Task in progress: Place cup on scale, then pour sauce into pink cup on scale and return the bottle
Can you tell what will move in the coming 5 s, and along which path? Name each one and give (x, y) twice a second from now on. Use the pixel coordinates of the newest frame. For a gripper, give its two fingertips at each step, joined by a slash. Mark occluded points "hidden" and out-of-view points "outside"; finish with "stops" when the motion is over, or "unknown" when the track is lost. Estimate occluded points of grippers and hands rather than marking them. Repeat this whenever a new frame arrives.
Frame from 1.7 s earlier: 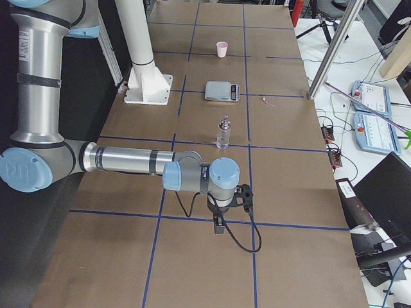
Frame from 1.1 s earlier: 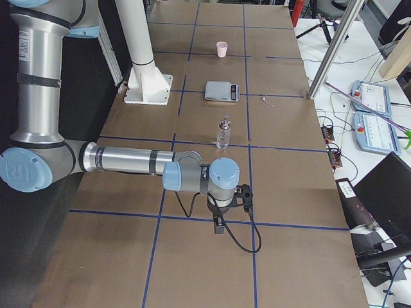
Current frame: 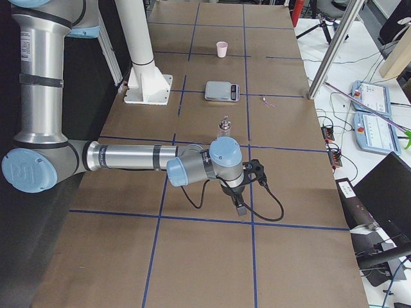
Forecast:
pink cup: (222, 49) (222, 49) (222, 49) (222, 49) (222, 49) (222, 49) (222, 49) (224, 50) (229, 51) (234, 52) (233, 60)
right gripper: (243, 215)/(242, 212) (245, 210)/(245, 207) (248, 206)/(247, 203) stops
left gripper: outside outside outside outside outside (223, 45)/(223, 42) (223, 44)/(223, 42) (225, 44)/(225, 43) (230, 45)/(230, 43) (235, 45)/(235, 43) (234, 54)/(234, 52)

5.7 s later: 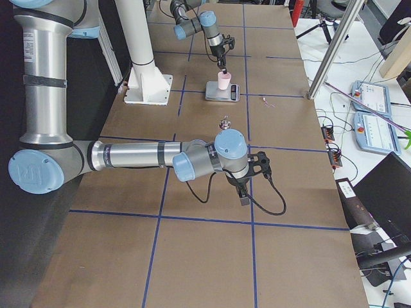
right gripper: (245, 205)/(245, 202) (245, 205)/(245, 202) (246, 205)/(245, 201) (246, 204)/(245, 200) (245, 195)/(244, 192) (242, 181)/(242, 178) (231, 158)/(231, 156) (213, 129)/(215, 127) (208, 131)/(211, 125) (206, 139)/(210, 127) (211, 141)/(214, 128)
left gripper: (225, 74)/(225, 73) (223, 75)/(223, 73) (225, 68)/(225, 65) (230, 54)/(230, 51) outside outside outside outside outside outside outside

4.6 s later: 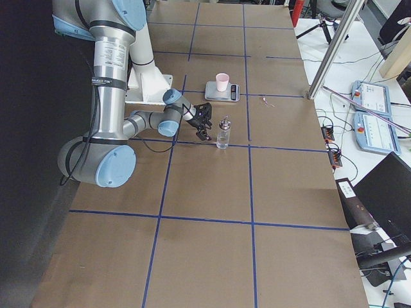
clear glass sauce bottle: (223, 133) (223, 133) (223, 133) (223, 133) (224, 133) (224, 133) (224, 133) (227, 129) (231, 124) (235, 118) (238, 114)
right gripper: (206, 140)/(210, 128) (211, 141)/(215, 128) (216, 141)/(219, 128) (219, 140)/(223, 128) (221, 140)/(225, 128) (223, 140)/(226, 129) (225, 139)/(227, 130) (229, 134)/(230, 126) (233, 127)/(234, 119) (237, 120)/(238, 113) (241, 115)/(240, 108)

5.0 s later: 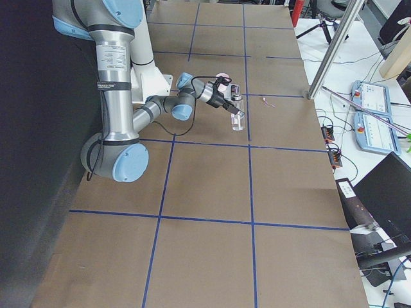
clear glass sauce bottle: (238, 114) (234, 100) (232, 96) (232, 93) (232, 90) (232, 88) (232, 86) stops
right gripper: (241, 115)/(240, 108) (236, 100)/(240, 97) (230, 96)/(239, 92) (227, 95)/(238, 88) (226, 93)/(238, 83) (226, 92)/(237, 81) (227, 90)/(237, 79) stops

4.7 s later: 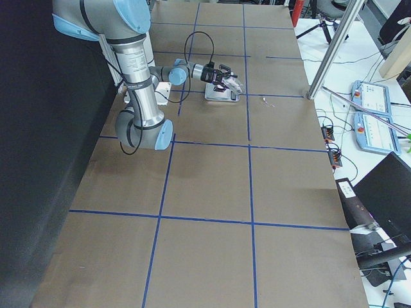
clear glass sauce bottle: (232, 85) (233, 85) (233, 89) (231, 98) (228, 107) (226, 116) (224, 124) (223, 126) (222, 127) stops
right gripper: (227, 89)/(237, 78) (227, 88)/(238, 78) (227, 90)/(238, 81) (228, 100)/(235, 92) (228, 110)/(233, 102) (228, 121)/(231, 113) (226, 131)/(228, 122) (224, 132)/(226, 123) (222, 134)/(225, 125) stops

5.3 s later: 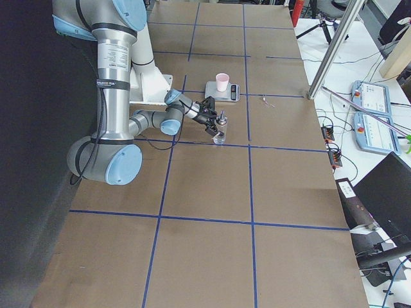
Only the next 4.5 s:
right gripper: (220, 136)/(222, 124) (214, 137)/(216, 125) (209, 139)/(211, 125) (207, 142)/(209, 130) (210, 148)/(212, 141) (213, 154)/(215, 151) (219, 176)/(221, 173) (226, 200)/(226, 197) (224, 214)/(224, 210) (217, 220)/(217, 216)

